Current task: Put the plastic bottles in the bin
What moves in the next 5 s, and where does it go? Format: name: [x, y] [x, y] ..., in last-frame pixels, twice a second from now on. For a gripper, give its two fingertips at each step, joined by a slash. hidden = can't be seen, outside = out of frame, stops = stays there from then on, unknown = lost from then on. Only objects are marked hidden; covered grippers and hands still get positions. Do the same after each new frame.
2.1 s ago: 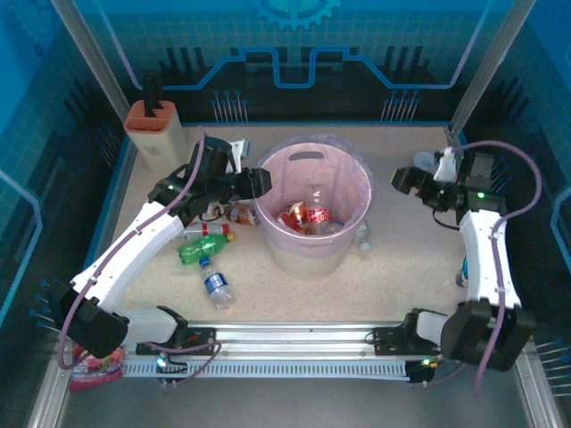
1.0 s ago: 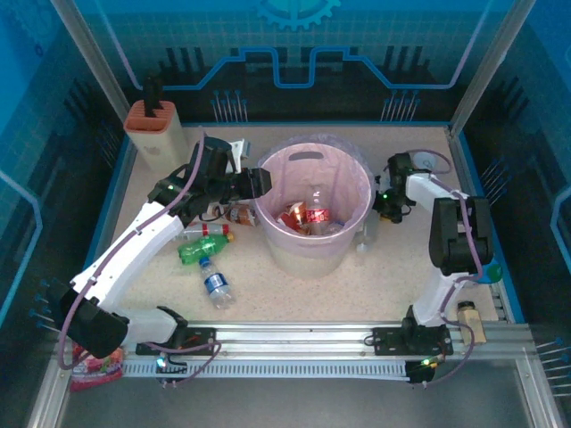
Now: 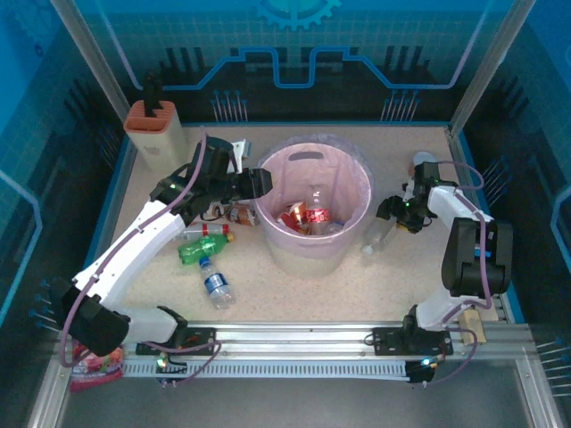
clear bottle with cream label: [380, 232] [386, 232] [388, 232] [398, 214] [388, 142] [339, 163] [304, 197] [304, 210] [303, 215] stops
water bottle with dark blue label: [216, 284] [216, 284] [216, 284] [216, 284] [216, 284] [216, 284] [216, 284] [216, 284] [216, 284] [219, 282] [218, 269]
robot's left gripper: [257, 184]/[271, 182] [257, 184]/[271, 182] [257, 183]/[271, 181] [257, 184]/[272, 182] [260, 183]/[275, 181] [249, 176]/[272, 174] [208, 200]/[236, 198] [197, 272]/[224, 264] [202, 295]/[229, 282] [212, 292]/[230, 282] [214, 284]/[228, 276]
robot's right gripper: [381, 218]/[399, 227] [393, 200]/[413, 209] [377, 217]/[405, 227] [388, 211]/[404, 216] [397, 131]/[415, 133] [303, 164]/[318, 156] [297, 206]/[311, 198] [291, 220]/[314, 207] [289, 200]/[319, 183] [333, 156]/[363, 150] [356, 162]/[379, 168]

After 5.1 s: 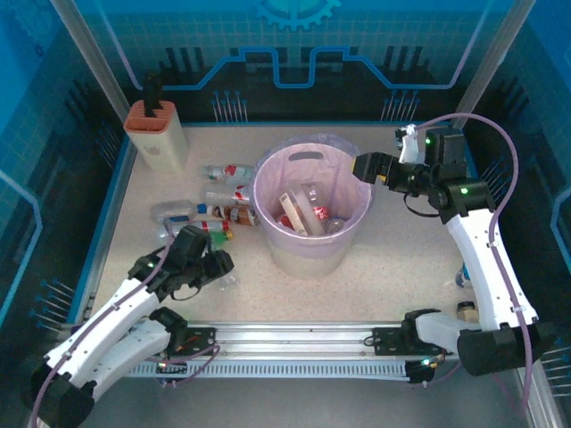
water bottle with dark blue label: [218, 266] [214, 162] [313, 159] [328, 189] [337, 209] stops
green bottle with yellow cap: [204, 245] [204, 249] [204, 249] [204, 249] [204, 248] [204, 247] [204, 247] [205, 251] [209, 259] [210, 250] [210, 241]
robot's left gripper: [214, 273]/[228, 265] [210, 176]/[228, 173] [303, 167]/[318, 172] [310, 198]/[333, 208] [276, 167]/[308, 177] [184, 193]/[217, 187] [185, 243]/[217, 236] [189, 243]/[220, 239] [195, 253]/[226, 248] [202, 265]/[224, 259] [202, 254]/[221, 248]
robot's right gripper: [354, 166]/[376, 172] [359, 179]/[382, 186] [358, 185]/[381, 192] [357, 184]/[381, 192] [357, 184]/[381, 191] [357, 182]/[381, 190] [356, 182]/[380, 189] [356, 182]/[380, 189] [356, 181]/[380, 188] stops

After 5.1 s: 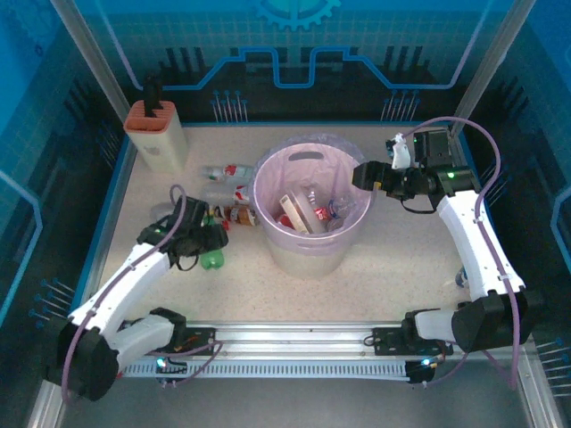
green bottle with yellow cap: [211, 239] [238, 176] [296, 182] [306, 202] [312, 204] stops
clear bottle with red cap: [193, 232] [193, 232] [193, 232] [193, 232] [193, 232] [193, 232] [193, 232] [193, 232] [203, 230] [212, 229] [217, 235]
robot's left gripper: [202, 243]/[221, 238] [216, 167]/[235, 169] [301, 175]/[318, 183] [301, 201]/[317, 210] [295, 197]/[323, 212] [255, 170]/[290, 184] [179, 211]/[214, 207] [176, 222]/[208, 220] [180, 236]/[212, 234] [195, 246]/[227, 245] [203, 260]/[225, 239]
robot's right gripper: [353, 179]/[375, 186] [358, 172]/[374, 181] [368, 170]/[380, 180] [366, 173]/[379, 183] [363, 174]/[377, 183] [363, 171]/[378, 180] stops

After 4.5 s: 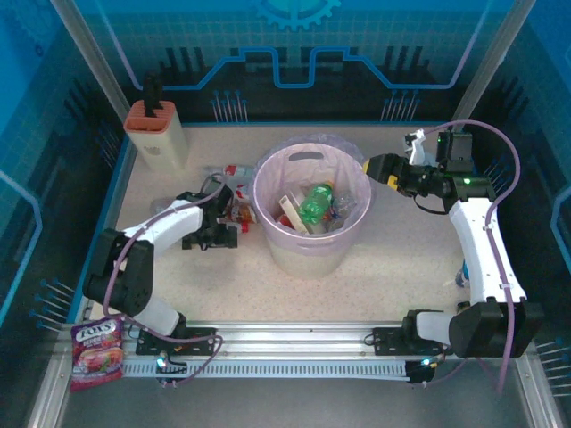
clear bottle with red cap: [212, 229] [217, 235] [217, 235] [218, 229] [212, 219] [233, 209] [274, 203] [315, 197] [329, 201] [336, 207] [343, 214]
robot's left gripper: [195, 246]/[227, 245] [203, 260]/[224, 239] [213, 247]/[227, 223] [222, 240]/[231, 224] [219, 232]/[225, 220] [212, 180]/[223, 169] [288, 194]/[302, 193] [303, 201]/[318, 203] [314, 216]/[332, 220] [296, 195]/[323, 203] [251, 188]/[278, 190]
robot's right gripper: [364, 169]/[380, 178] [364, 169]/[380, 178] [364, 168]/[380, 177] [357, 172]/[373, 180] [355, 174]/[369, 183] [350, 174]/[364, 182] [349, 173]/[364, 181] [350, 171]/[366, 178] [351, 175]/[369, 181] [352, 173]/[371, 179] [352, 165]/[372, 169]

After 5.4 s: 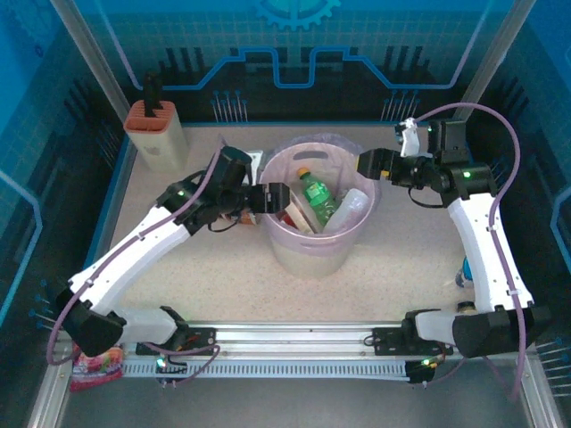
clear bottle with cream label: [303, 215] [318, 216] [333, 216] [344, 217] stops
water bottle with dark blue label: [344, 209] [358, 210] [373, 211] [385, 211] stops
green bottle with yellow cap: [319, 197] [334, 198] [350, 199] [363, 200] stops
clear bottle with red cap: [346, 214] [361, 216] [377, 218] [389, 220] stops
squarish clear bottle with blue cap: hidden hidden hidden [175, 209] [174, 208] [173, 207] [199, 202] [264, 194] [329, 185] [340, 192] [340, 212]
bin with pink liner: [317, 204] [333, 205] [349, 207] [361, 208] stops
robot's left gripper: [263, 196]/[287, 197] [308, 194]/[334, 199] [220, 184]/[250, 177] [169, 227]/[181, 199] [172, 220]/[180, 194] [175, 222]/[180, 203] [187, 188]/[196, 172] [273, 148]/[289, 146] [330, 178]/[345, 184] [330, 191]/[345, 199] [333, 194]/[359, 207]
robot's right gripper: [357, 165]/[378, 170] [389, 157]/[410, 167] [387, 156]/[408, 166] [384, 159]/[404, 169] [382, 162]/[402, 171] [382, 162]/[402, 171] [382, 162]/[401, 172] [391, 160]/[410, 172] [390, 162]/[409, 173] stops

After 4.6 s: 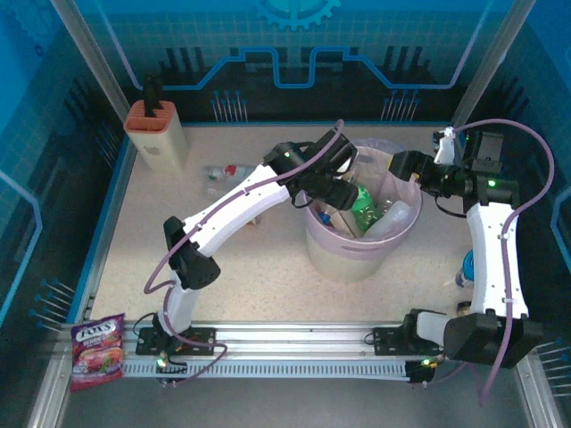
clear bottle with cream label: [342, 217] [340, 218] [340, 218] [340, 218] [340, 218] [340, 218] [340, 218] [337, 218] [328, 221] [322, 223] [322, 223]
water bottle with dark blue label: [383, 211] [383, 211] [383, 211] [383, 211] [383, 211] [383, 211] [383, 211] [381, 212] [372, 215] [366, 217] [366, 217]
green bottle with yellow cap: [361, 202] [361, 203] [360, 202] [360, 202] [360, 202] [360, 202] [360, 202] [358, 203] [349, 206] [344, 208] [346, 211]
clear bottle with red cap: [387, 223] [386, 224] [386, 224] [386, 224] [386, 224] [386, 224] [386, 224] [384, 225] [376, 227] [370, 228] [370, 228]
squarish clear bottle with blue cap: [339, 194] [341, 217] [343, 218] [343, 218] [343, 218] [343, 218] [343, 218] [341, 220] [334, 223] [328, 225] [328, 225]
brown coffee bottle: [234, 214] [234, 214] [234, 214] [234, 214] [234, 214] [234, 214] [231, 212] [226, 186] [260, 136] [320, 143] [350, 177]
bin with pink liner: [360, 209] [360, 209] [359, 209] [359, 209] [359, 209] [359, 209] [359, 209] [357, 209] [347, 211] [341, 212] [341, 212]
robot's left gripper: [329, 191]/[348, 200] [336, 192]/[362, 206] [309, 148]/[339, 161] [207, 208]/[229, 193] [227, 229]/[237, 208] [237, 227]/[244, 206] [237, 227]/[242, 211] [228, 212]/[233, 197] [255, 138]/[268, 130] [335, 176]/[352, 179] [340, 195]/[360, 201]
robot's right gripper: [390, 165]/[409, 175] [389, 165]/[409, 176] [389, 165]/[407, 176] [388, 165]/[407, 175] [388, 165]/[407, 175] [388, 166]/[407, 177] [388, 167]/[407, 178] [388, 167]/[407, 178] [372, 171]/[390, 180] [381, 166]/[399, 177] [384, 163]/[402, 175]

